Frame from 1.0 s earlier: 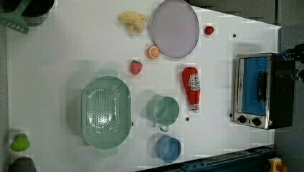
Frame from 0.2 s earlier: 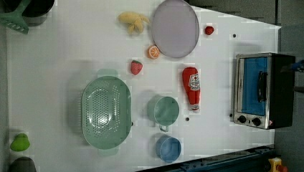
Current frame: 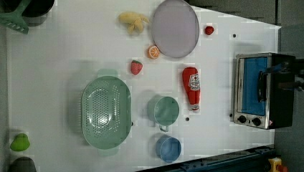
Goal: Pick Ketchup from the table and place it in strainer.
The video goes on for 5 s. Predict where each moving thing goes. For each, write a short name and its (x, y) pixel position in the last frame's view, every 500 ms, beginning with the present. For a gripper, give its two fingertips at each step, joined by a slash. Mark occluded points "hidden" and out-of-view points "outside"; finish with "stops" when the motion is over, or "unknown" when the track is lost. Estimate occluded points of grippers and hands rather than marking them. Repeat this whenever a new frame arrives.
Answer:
red plush ketchup bottle: (192, 87) (192, 87) (192, 87) (192, 87) (192, 87) (192, 87) (211, 91) (203, 94) (184, 99) (129, 111) (106, 109)
black two-finger gripper: (266, 71)/(278, 86) (225, 78)/(238, 77) (209, 82)/(223, 82) (194, 87)/(207, 86) (186, 91)/(199, 90) (185, 92)/(197, 92) (204, 96)/(218, 95) (193, 99)/(209, 100) (172, 104)/(190, 106) (119, 113)/(136, 114) (104, 109)/(123, 111)

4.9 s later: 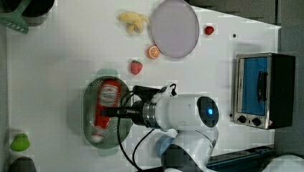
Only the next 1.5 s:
black two-finger gripper: (100, 112)/(119, 113) (118, 100)/(137, 104) (184, 76)/(203, 92) (262, 77)/(272, 103)

